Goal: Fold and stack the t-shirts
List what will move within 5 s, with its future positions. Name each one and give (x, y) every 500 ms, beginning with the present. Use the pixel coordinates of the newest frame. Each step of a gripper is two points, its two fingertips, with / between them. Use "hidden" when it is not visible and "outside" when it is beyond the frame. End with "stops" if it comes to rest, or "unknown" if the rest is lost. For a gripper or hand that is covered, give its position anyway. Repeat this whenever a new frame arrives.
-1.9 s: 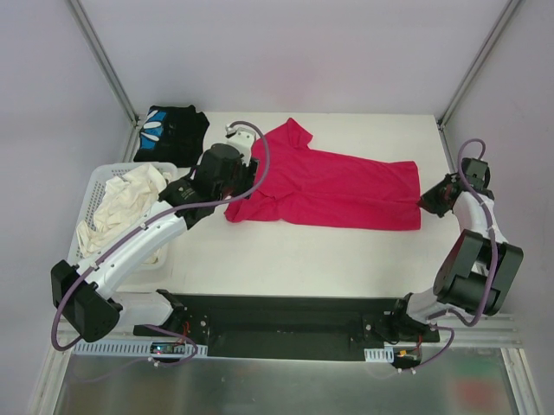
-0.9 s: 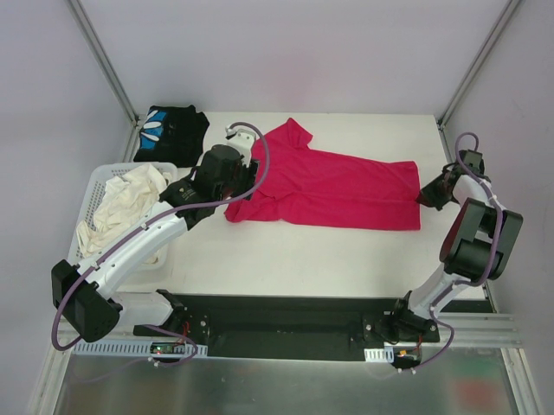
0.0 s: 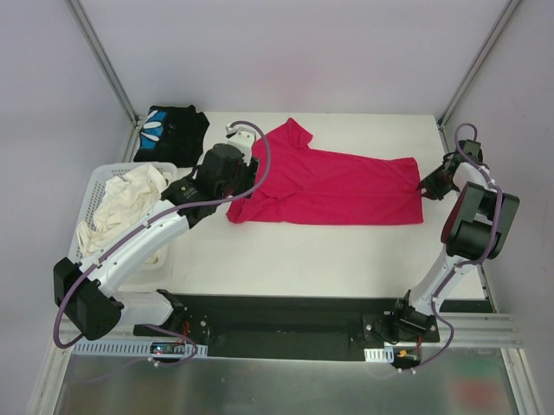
robot's left gripper: (233, 173)/(250, 179) (233, 173)/(250, 179) (233, 173)/(250, 179) (234, 171)/(251, 177) (233, 170)/(251, 176) (234, 167)/(251, 174) (235, 168)/(252, 174) (235, 168)/(252, 174) (235, 167)/(252, 173) (256, 176)/(271, 183) (274, 180)/(287, 188)
robot's right gripper: (419, 190)/(422, 194) (417, 178)/(421, 182) (410, 178)/(413, 182) (410, 181)/(413, 184) (407, 188)/(410, 191) (408, 190)/(408, 191) (410, 192)/(410, 192) (419, 200)/(419, 200) (416, 196)/(420, 200) (392, 176)/(396, 179) (380, 174)/(384, 177)

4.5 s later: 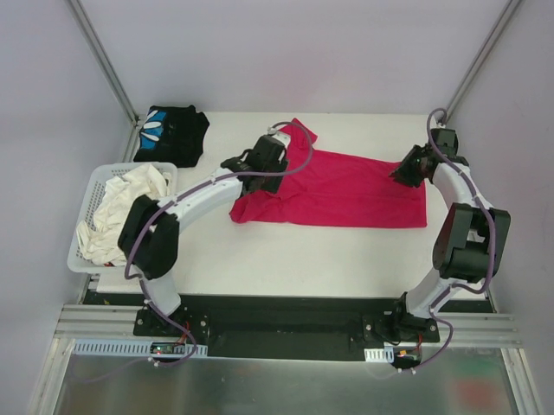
robot's left gripper: (258, 176)/(273, 183) (274, 181)/(287, 189) (266, 196)/(277, 205) (275, 192)/(285, 203) (275, 190)/(285, 201) (275, 191)/(284, 201) (279, 195)/(281, 198) (279, 194)/(281, 197) (284, 168)/(286, 170) (287, 168)/(290, 171) (283, 169)/(290, 176)
robot's right gripper: (390, 176)/(394, 179) (380, 174)/(384, 177) stops

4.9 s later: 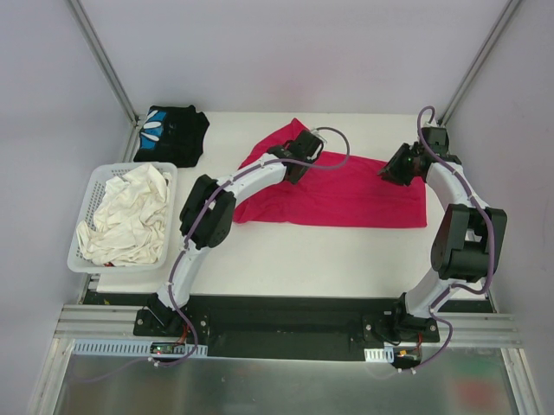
robot's left gripper: (283, 169)/(290, 175) (282, 170)/(293, 181) (281, 172)/(289, 180) (280, 174)/(290, 182) (283, 181)/(286, 183) (284, 182)/(285, 182) (289, 178)/(290, 179) (296, 179)/(297, 180) (300, 180)/(300, 180) (299, 171)/(302, 175) (282, 163)/(301, 182)

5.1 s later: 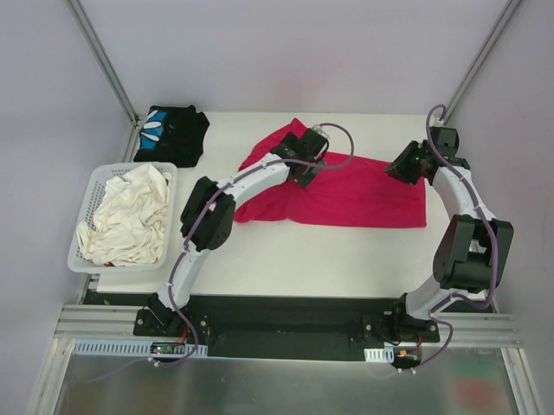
robot's left gripper: (275, 156)/(297, 175) (237, 169)/(258, 178) (242, 196)/(256, 202) (243, 209)/(256, 215) (245, 209)/(257, 214) (251, 211)/(251, 212) (251, 201)/(252, 202) (249, 182)/(250, 183) (240, 184)/(241, 185) (236, 177)/(237, 178) (235, 178)/(236, 178)
robot's right gripper: (386, 170)/(389, 174) (385, 172)/(388, 175) (386, 169)/(389, 172) (387, 169)/(390, 172) (387, 171)/(391, 174) (388, 171)/(392, 174) (388, 171)/(392, 174) (388, 173)/(391, 176) (388, 176)/(393, 180) (383, 198)/(388, 203) (381, 203)/(387, 209)

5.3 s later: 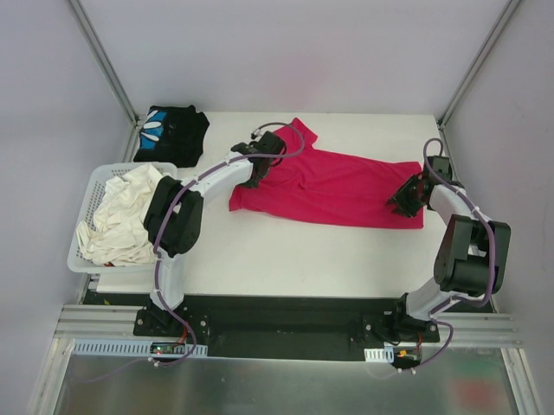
red t-shirt: (327, 183) (327, 185) (326, 185) (326, 185) (327, 186) (337, 191) stops
robot's left gripper: (235, 182)/(236, 182) (224, 206)/(239, 213) (227, 193)/(244, 201) (244, 169)/(263, 175) (244, 164)/(262, 170) (243, 164)/(262, 169) (269, 198)/(284, 205) (276, 190)/(291, 197) (272, 190)/(287, 197) (267, 175)/(280, 184) (266, 167)/(280, 176)
robot's right gripper: (387, 204)/(393, 210) (401, 194)/(407, 201) (400, 194)/(407, 201) (387, 205)/(394, 212) (391, 212)/(398, 219) (411, 222)/(418, 229) (412, 223)/(418, 230) (410, 220)/(416, 227) (411, 216)/(417, 224) (409, 217)/(415, 224) (406, 223)/(413, 231)

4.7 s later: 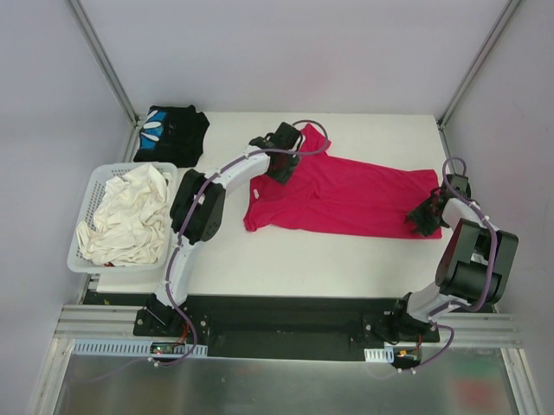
robot's left gripper: (266, 172)/(280, 180) (265, 167)/(278, 175) (272, 175)/(273, 176) (272, 175)/(273, 175) (269, 167)/(270, 168) (268, 162)/(269, 162) (267, 162)/(268, 162) (252, 160)/(275, 173) (247, 180)/(273, 194) (271, 180)/(296, 192) (286, 189)/(310, 203)
robot's right gripper: (407, 222)/(413, 230) (406, 223)/(413, 231) (407, 223)/(413, 230) (406, 224)/(411, 231) (406, 224)/(412, 231) (406, 224)/(412, 231) (406, 224)/(412, 231) (406, 224)/(412, 231) (400, 223)/(407, 229) (357, 209)/(365, 214) (353, 215)/(361, 220)

